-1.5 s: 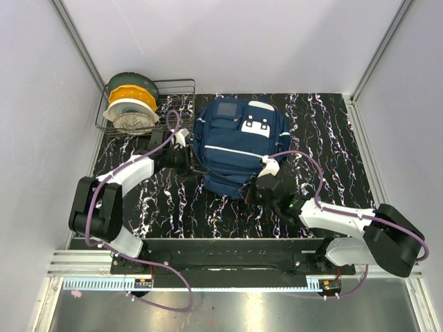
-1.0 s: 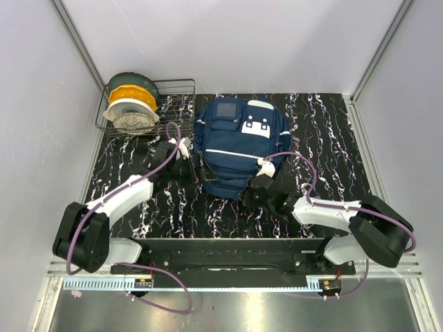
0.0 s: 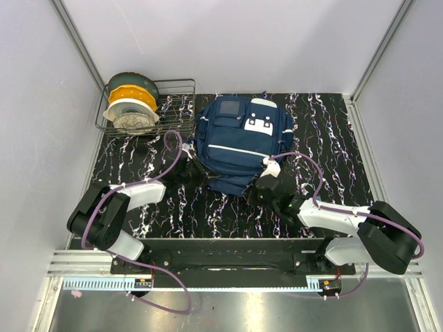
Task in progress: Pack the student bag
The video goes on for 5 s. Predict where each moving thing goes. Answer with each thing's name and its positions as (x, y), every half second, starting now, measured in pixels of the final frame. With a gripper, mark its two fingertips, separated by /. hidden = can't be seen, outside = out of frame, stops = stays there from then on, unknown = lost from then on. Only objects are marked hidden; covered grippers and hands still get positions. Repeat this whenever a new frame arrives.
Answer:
left gripper: (219, 176)/(216, 178) (214, 171)/(205, 175) (210, 166)/(194, 172) (211, 159)/(194, 168) (215, 150)/(201, 165) (222, 159)/(207, 172) (227, 170)/(210, 179) (232, 172)/(216, 180) (233, 180)/(221, 185) (226, 178)/(221, 181) (220, 175)/(217, 178)
right gripper: (246, 193)/(247, 196) (249, 192)/(250, 195) (252, 191)/(253, 194) (253, 190)/(254, 194) (253, 190)/(254, 194) (253, 190)/(254, 194) (255, 190)/(255, 193) (256, 190)/(256, 193) (256, 190)/(257, 193) (258, 191)/(259, 195) (260, 191)/(260, 195)

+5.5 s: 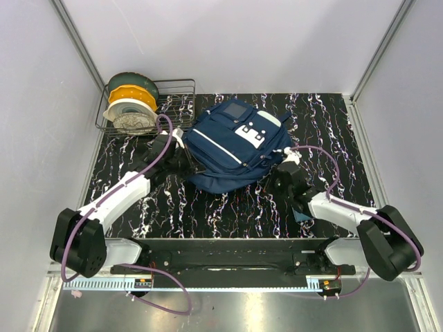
navy blue backpack: (235, 146) (235, 146) (233, 146) (232, 147) (232, 148) (238, 152) (244, 152) stops
left gripper: (204, 170)/(201, 173) (203, 170)/(199, 173) (199, 170)/(196, 173) (197, 173)/(193, 175) (197, 174)/(192, 177) (200, 174)/(196, 176) (206, 168)/(202, 170) (207, 160)/(194, 169) (232, 176)/(218, 188) (244, 178)/(238, 191) (244, 177)/(241, 189)
right gripper: (267, 184)/(268, 187) (269, 181)/(271, 185) (265, 179)/(274, 187) (271, 161)/(278, 174) (275, 159)/(279, 167) (279, 171)/(282, 176) (276, 177)/(287, 189) (275, 167)/(289, 182) (268, 156)/(284, 172) (264, 152)/(276, 166) (255, 157)/(269, 168)

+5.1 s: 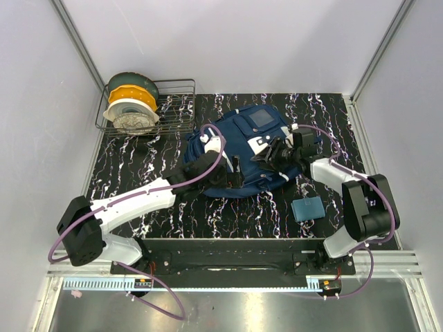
left gripper: (243, 177)/(240, 188) (243, 179)/(240, 190) (239, 184)/(238, 191) (239, 182)/(237, 186) (246, 179)/(243, 183) (248, 179)/(245, 182) (239, 180)/(236, 183) (228, 182)/(225, 185) (232, 186)/(230, 189) (242, 188)/(239, 192) (243, 188)/(239, 192)
right gripper: (252, 158)/(267, 169) (250, 162)/(255, 165) (246, 162)/(249, 165) (246, 162)/(250, 165) (249, 162)/(252, 165) (249, 162)/(252, 165) (250, 159)/(253, 162) (250, 156)/(254, 159) (252, 150)/(260, 157) (256, 158)/(267, 169) (256, 169)/(265, 179)

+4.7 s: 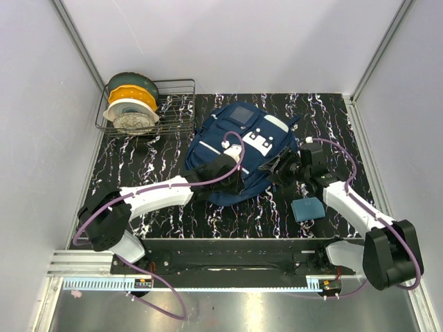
navy blue backpack: (240, 152) (240, 152) (240, 152) (242, 153) (243, 154) (245, 156) stops
left gripper: (243, 188)/(239, 192) (243, 188)/(239, 192) (242, 188)/(239, 191) (236, 186)/(233, 189) (227, 184)/(224, 187) (234, 185)/(230, 189) (242, 188)/(239, 191) (239, 188)/(236, 190) (227, 186)/(224, 189) (227, 186)/(223, 188) (239, 187)/(235, 190)
right gripper: (259, 167)/(270, 181) (253, 170)/(261, 178) (251, 170)/(256, 174) (257, 167)/(261, 170) (263, 161)/(273, 170) (266, 169)/(277, 181) (267, 174)/(274, 182) (269, 172)/(274, 176) (273, 164)/(281, 172) (269, 163)/(279, 175) (260, 172)/(267, 180)

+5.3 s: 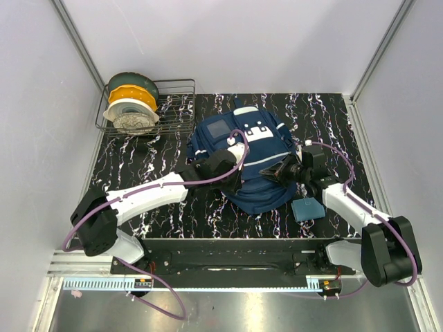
left gripper: (240, 188)/(237, 191) (226, 185)/(222, 187) (222, 178)/(218, 182) (217, 171)/(211, 181) (237, 168)/(227, 181) (257, 165)/(244, 182) (269, 174)/(255, 190) (276, 167)/(269, 178) (275, 165)/(272, 170) (272, 164)/(269, 168) (266, 162)/(264, 165)
right gripper: (260, 172)/(264, 176) (260, 168)/(263, 171) (260, 167)/(264, 171) (262, 166)/(267, 173) (264, 163)/(269, 168) (268, 159)/(271, 163) (280, 158)/(282, 162) (283, 157)/(286, 161) (283, 154)/(286, 161) (278, 152)/(288, 166) (279, 159)/(296, 177)

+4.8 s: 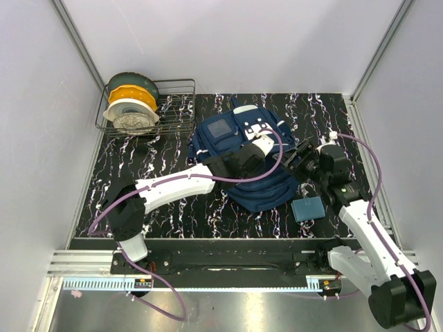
small teal wallet: (308, 209) (308, 209) (308, 209) (308, 209) (307, 208) (304, 202) (304, 197) (304, 193) (301, 187) (283, 177) (269, 169)
left gripper: (267, 162)/(264, 165) (265, 161)/(262, 165) (264, 161)/(261, 165) (264, 161)/(261, 165) (263, 161)/(260, 165) (263, 161)/(260, 164) (261, 160)/(259, 164) (260, 159)/(257, 163) (258, 158)/(256, 162) (256, 158)/(253, 161) (253, 158)/(251, 161)
right gripper: (275, 156)/(291, 174) (289, 167)/(305, 185) (305, 187)/(316, 202) (299, 192)/(310, 210) (300, 198)/(308, 213) (301, 195)/(308, 206) (304, 193)/(309, 202) (308, 191)/(311, 198) (308, 187)/(310, 193) (290, 176)/(294, 181) (275, 167)/(280, 172)

